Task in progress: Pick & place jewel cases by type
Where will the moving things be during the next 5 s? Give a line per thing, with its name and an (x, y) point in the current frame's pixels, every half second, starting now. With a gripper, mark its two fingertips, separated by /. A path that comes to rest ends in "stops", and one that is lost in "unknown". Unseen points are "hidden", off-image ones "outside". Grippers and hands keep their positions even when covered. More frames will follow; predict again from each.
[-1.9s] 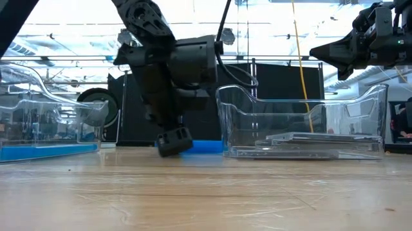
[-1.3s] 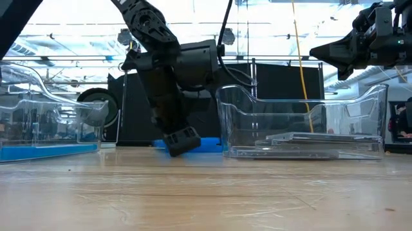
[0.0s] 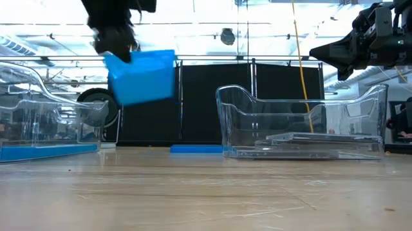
translucent blue disc case: (142, 77) (114, 72) (139, 23) (94, 2) (29, 0) hidden hidden (112, 0) (114, 9) (134, 53) (154, 98)
clear plastic bin: (39, 119) (32, 119) (27, 119) stops
translucent blue disc case: (42, 151) (36, 151) (32, 151) stops
robot's left gripper: (130, 61)/(130, 64) (99, 36)/(99, 37) outside outside outside outside outside outside outside outside (114, 85)/(113, 81)

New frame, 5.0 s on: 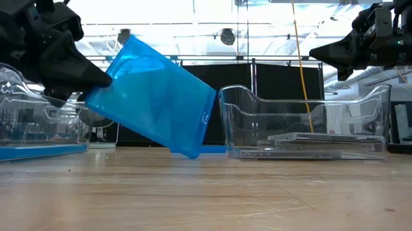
translucent blue disc case: (154, 98) (168, 92) (182, 87) (189, 37) (175, 6) (106, 10) (91, 23) (65, 42) (35, 46) (20, 45) (20, 48)
clear plastic bin: (27, 119) (35, 119) (43, 118) (47, 118) (48, 118) stops
translucent blue disc case: (32, 151) (39, 152) (46, 153) (49, 153) (50, 153) stops
clear plastic bin: (305, 124) (316, 124) (327, 124) (331, 124) stops
stack of clear jewel cases: (315, 144) (326, 145) (337, 145) (341, 145) stops
robot's left gripper: (114, 85)/(113, 81) (121, 103)/(122, 100) (141, 84)/(141, 80) (148, 50)/(146, 46) outside outside outside outside outside outside outside

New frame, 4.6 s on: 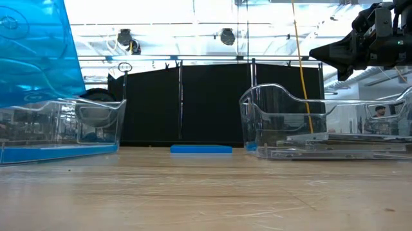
translucent blue disc case: (18, 45) (20, 49) (22, 54) (29, 75) (38, 100) (46, 120) (49, 122) (56, 123) (76, 125) (90, 123) (91, 117)
clear plastic bin: (51, 118) (51, 118) (51, 118) (51, 118) (51, 118) (51, 118) (52, 118) (56, 118) (72, 117) (81, 115) (81, 114)
translucent blue disc case: (53, 153) (53, 153) (53, 153) (53, 153) (53, 153) (53, 153) (54, 152) (59, 152) (74, 154) (84, 155) (84, 156)
robot's left gripper: outside outside outside (5, 22)/(5, 11) (46, 24)/(49, 11) (73, 31)/(76, 18) (56, 120)/(60, 119) (77, 90)/(78, 83) (82, 109)/(89, 106) (100, 124)/(106, 112) (127, 67)/(124, 42)

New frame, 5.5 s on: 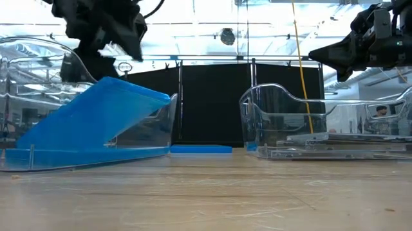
translucent blue disc case: (91, 117) (91, 117) (82, 120) (63, 115) (94, 94) (126, 73) (152, 59) (151, 81) (147, 103) (153, 109) (164, 120)
clear plastic bin: (81, 114) (81, 114) (76, 116) (64, 116) (85, 118) (107, 119) (126, 120) (136, 120) (149, 123) (156, 126) (156, 126)
translucent blue disc case: (84, 156) (84, 156) (75, 155) (66, 154) (90, 155) (114, 155) (132, 156) (136, 156) (149, 154) (160, 151) (159, 151)
robot's left gripper: (131, 87)/(146, 59) (138, 77)/(153, 67) (118, 103)/(132, 108) (91, 98)/(100, 104) (101, 86)/(102, 87) (139, 31)/(138, 30) (110, 2)/(104, 1) (105, 40)/(99, 40) (110, 74)/(104, 75) (122, 62)/(115, 65) (128, 47)/(127, 47)

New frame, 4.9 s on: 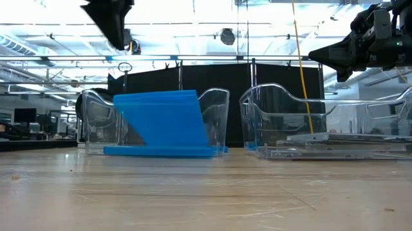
translucent blue disc case: (165, 120) (162, 120) (147, 120) (132, 121) (120, 121) (120, 121) (120, 121) (122, 117) (129, 94) (137, 71) (130, 42)
clear plastic bin: (156, 126) (156, 126) (148, 126) (140, 126) (134, 126) stops
translucent blue disc case: (159, 151) (159, 151) (149, 151) (140, 150) (132, 150) (132, 150) (132, 150) (132, 150) (133, 151) stops
robot's left gripper: (120, 50)/(116, 51) (191, 29)/(194, 23) (202, 86)/(207, 85) (146, 93)/(152, 95) (107, 105)/(113, 109) (106, 122)/(107, 126) (83, 95)/(79, 97) (110, 91)/(99, 105) (100, 105)/(94, 111) (121, 81)/(121, 82) (122, 10)/(123, 7)

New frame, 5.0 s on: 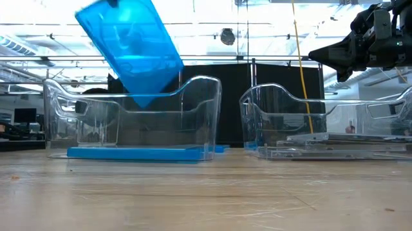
translucent blue disc case: (130, 42) (129, 35) (154, 83) (162, 99) (140, 129) (126, 143) (126, 143) (129, 142) (132, 143) (132, 143) (96, 143)
clear plastic bin: (133, 123) (133, 123) (131, 121) (139, 121) (141, 121) (141, 121) (141, 121) (143, 121) (143, 119) (143, 119) (105, 115)
translucent blue disc case: (135, 153) (135, 153) (131, 154) (143, 154) (147, 155) (147, 155) (147, 155) (148, 153) (145, 153) (145, 153) (107, 156)
robot's left gripper: (122, 10)/(123, 7) outside (141, 36)/(143, 32) (125, 63)/(134, 45) (123, 34)/(134, 3) (141, 33)/(149, 16) (164, 92)/(169, 92) (168, 121)/(166, 130) (176, 108)/(177, 116) (201, 96)/(211, 87) (198, 113)/(198, 112)

